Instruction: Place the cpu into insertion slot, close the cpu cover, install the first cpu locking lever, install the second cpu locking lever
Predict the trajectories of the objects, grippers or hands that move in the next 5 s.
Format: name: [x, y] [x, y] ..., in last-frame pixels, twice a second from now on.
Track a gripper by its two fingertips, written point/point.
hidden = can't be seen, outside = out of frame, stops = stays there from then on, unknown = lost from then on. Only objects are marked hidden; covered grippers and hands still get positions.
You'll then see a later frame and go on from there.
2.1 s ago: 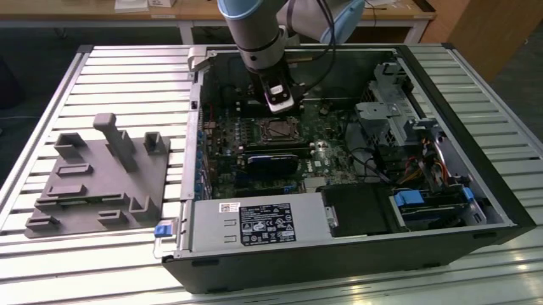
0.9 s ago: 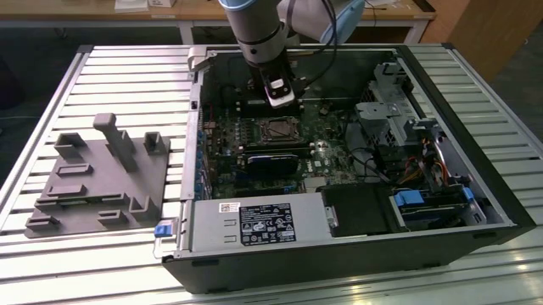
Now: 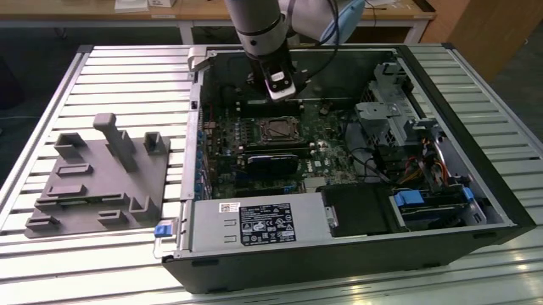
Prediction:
gripper: [285, 109]/[285, 109] [285, 109]/[285, 109] [284, 110]/[284, 110] [282, 113]/[281, 113] [280, 117]/[280, 117] [280, 121]/[279, 121] [280, 125]/[280, 125] stops

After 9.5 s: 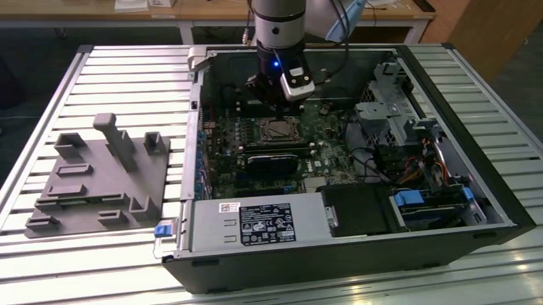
gripper: [281, 122]/[281, 122] [282, 125]/[282, 125] [282, 128]/[282, 128] [283, 131]/[283, 131] [283, 134]/[283, 134] [281, 135]/[281, 135] [279, 137]/[279, 137] stops

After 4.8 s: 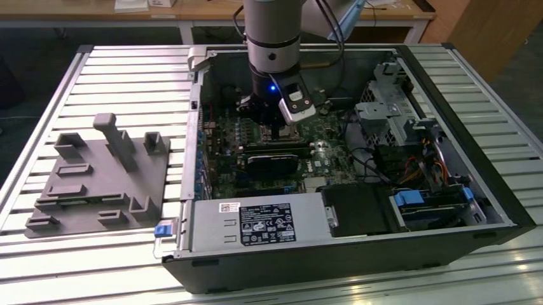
gripper: [277, 140]/[277, 139] [277, 140]/[276, 140] [275, 141]/[275, 141] [274, 142]/[274, 142] [273, 143]/[273, 143] [272, 143]/[271, 143] [270, 143]/[270, 143] [269, 143]/[269, 143] stops

